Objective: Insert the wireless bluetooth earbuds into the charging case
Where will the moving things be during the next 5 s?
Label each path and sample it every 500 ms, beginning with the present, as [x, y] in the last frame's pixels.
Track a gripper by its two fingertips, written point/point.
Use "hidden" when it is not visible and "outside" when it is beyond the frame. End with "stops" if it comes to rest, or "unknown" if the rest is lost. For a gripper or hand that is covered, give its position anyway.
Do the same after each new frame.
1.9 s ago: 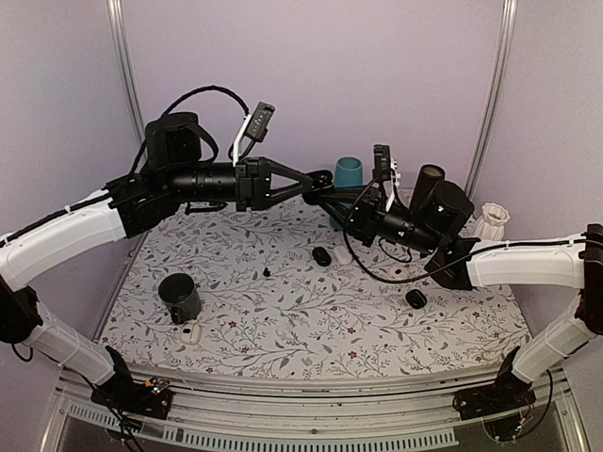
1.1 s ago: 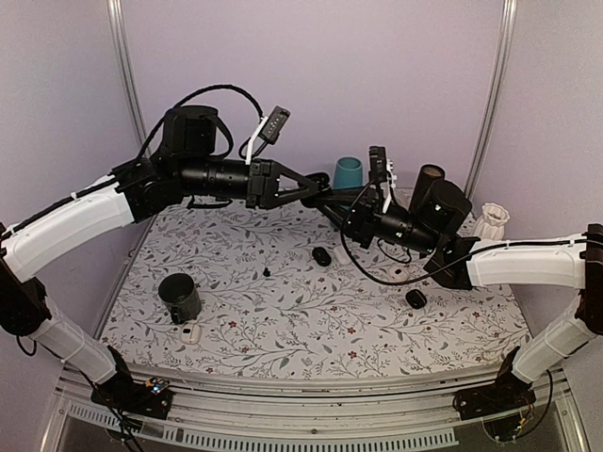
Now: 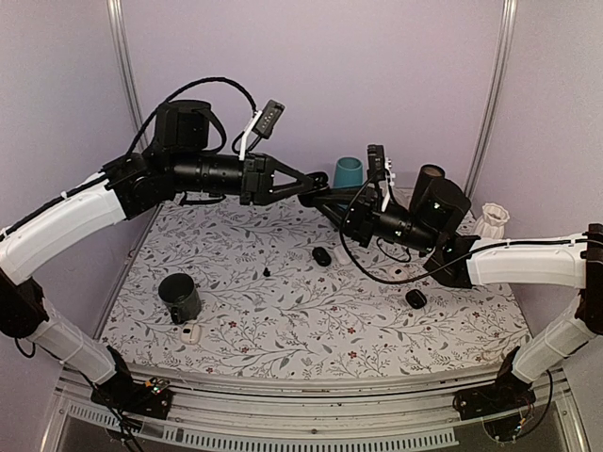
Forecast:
black charging case: [314, 188] [314, 187] [313, 182] [312, 178] [311, 177] stops
robot's left gripper: [308, 182]/[312, 185] [307, 177]/[311, 181] [299, 160]/[307, 163] [293, 164]/[310, 170] [295, 158]/[314, 165] [299, 157]/[314, 161] [289, 163]/[301, 166] [285, 168]/[294, 170] [285, 169]/[294, 171] [287, 174]/[296, 175] [286, 177]/[295, 178]
robot's right gripper: [315, 200]/[318, 195] [315, 200]/[317, 195] [315, 191]/[318, 187] [314, 188]/[317, 184] [311, 189]/[315, 185] stops

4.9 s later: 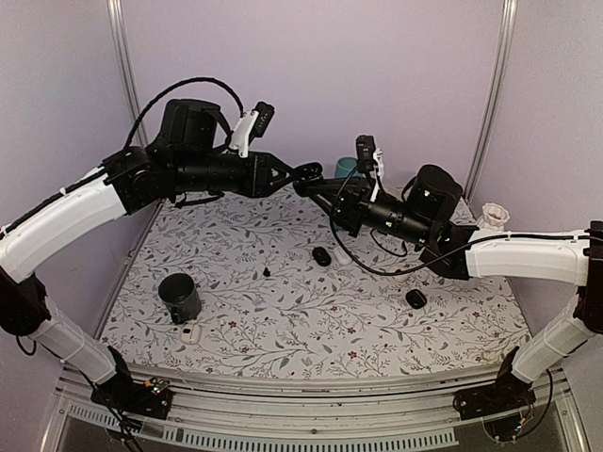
black charging case: [307, 178] [306, 177] [306, 169] [308, 164] [309, 164] [309, 164] [309, 164] [310, 163] [311, 165] [315, 174] [325, 189]
robot's left gripper: [287, 175]/[296, 176] [283, 175]/[292, 177] [279, 169]/[294, 171] [288, 166]/[306, 167] [295, 161]/[313, 162] [299, 160]/[313, 160] [300, 158]/[312, 158] [301, 158]/[311, 157] [294, 153]/[309, 152] [251, 147]/[268, 145] [256, 217]/[270, 217]
robot's right gripper: [309, 190]/[312, 186] [308, 190]/[312, 185] [306, 180]/[311, 176] [306, 177]/[311, 172] [306, 176]/[311, 171] [305, 177]/[310, 172] [306, 176]/[311, 172] [306, 175]/[311, 170] [307, 176]/[312, 171] [311, 189]/[315, 184] [324, 200]/[328, 195]

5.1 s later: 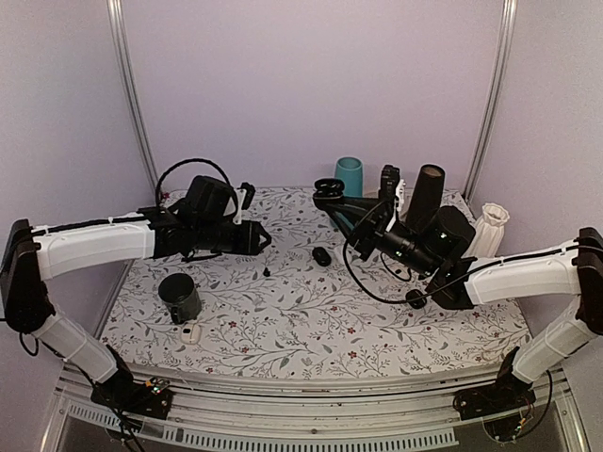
black charging case: [328, 193] [335, 195] [339, 196] [340, 196] [340, 196] [341, 196] [345, 195] [344, 205] [338, 220] [329, 235] [319, 249]
black earbud: [267, 272] [267, 272] hidden hidden hidden hidden hidden hidden [290, 231] hidden hidden
robot's left gripper: [256, 240]/[269, 240] [256, 268]/[268, 269] [260, 271]/[272, 272] [262, 268]/[273, 270] [262, 270]/[272, 272] [262, 271]/[269, 273] [263, 270]/[268, 271] [277, 245]/[281, 247] [287, 235]/[290, 238] [296, 239]/[299, 244] [301, 241]/[303, 247]
robot's right gripper: [328, 206]/[332, 201] [336, 208]/[340, 203] [340, 208]/[344, 203] [340, 208]/[344, 203] [340, 209]/[344, 204] [341, 208]/[345, 203] [345, 206]/[350, 201] [355, 204]/[359, 200] [341, 228]/[345, 224] [328, 242]/[331, 236] [323, 257]/[324, 251]

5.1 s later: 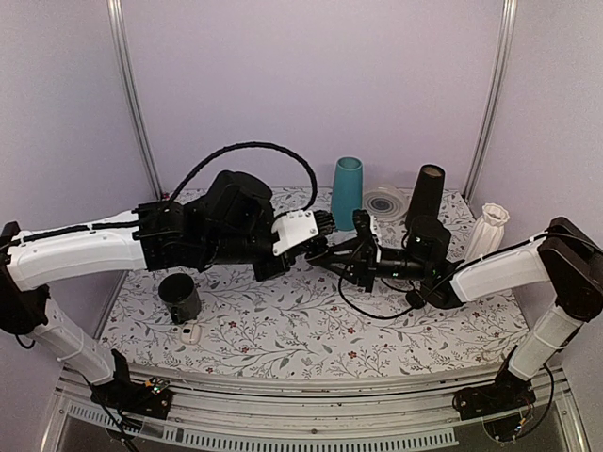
robot's left gripper: [303, 244]/[305, 250] [306, 253]/[307, 259] [309, 256]/[309, 262] [308, 257]/[309, 264] [309, 259]/[310, 265] [309, 259]/[310, 266] [309, 259]/[310, 268] [309, 259]/[310, 270] [309, 256]/[311, 268] [310, 253]/[312, 261] [308, 247]/[310, 254]
robot's right gripper: [322, 261]/[323, 254] [319, 265]/[319, 258] [316, 272]/[316, 265] [314, 272]/[314, 265] [313, 272]/[313, 265] [314, 270]/[314, 264] [314, 271]/[314, 265] [313, 269]/[313, 262] [314, 268]/[314, 262] [315, 264]/[315, 258] [314, 259]/[315, 253]

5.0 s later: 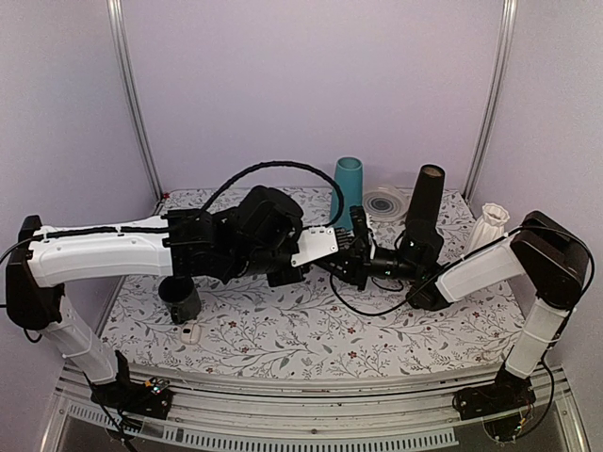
black charging case: [316, 251] [325, 237] [354, 219] [365, 214] [372, 211] [376, 206] [384, 201] [387, 203] stops
robot's left gripper: [309, 247]/[310, 255] [305, 248]/[307, 255] [295, 295]/[297, 299] [293, 297]/[302, 312] [280, 281]/[300, 299] [284, 296]/[301, 299] [301, 306]/[317, 303] [299, 315]/[315, 312] [288, 302]/[303, 299] [283, 302]/[297, 300] [295, 307]/[309, 304]
robot's right gripper: [315, 259]/[315, 253] [324, 241]/[327, 236] [354, 226]/[359, 223] [371, 218]/[377, 215] [371, 221]/[376, 218] [374, 214]/[380, 211] [382, 212]/[388, 208] [385, 213]/[391, 210] stops

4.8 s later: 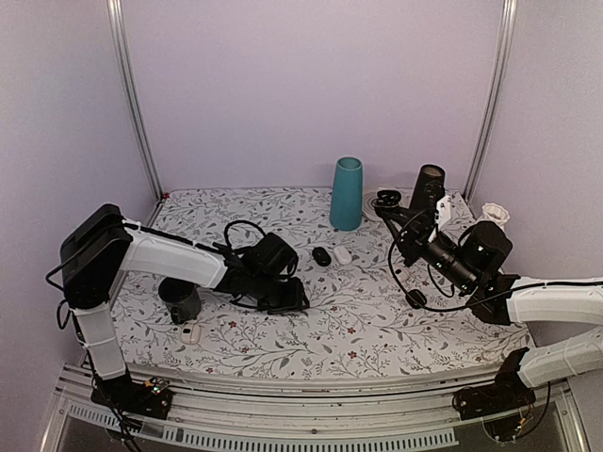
robot's left gripper: [293, 307]/[308, 305] [296, 309]/[310, 307] [296, 297]/[310, 295] [288, 294]/[301, 297] [294, 291]/[305, 298] [292, 295]/[301, 303] [297, 294]/[304, 302] [296, 297]/[303, 305] [292, 298]/[299, 305] [288, 301]/[296, 308] [295, 299]/[302, 304]

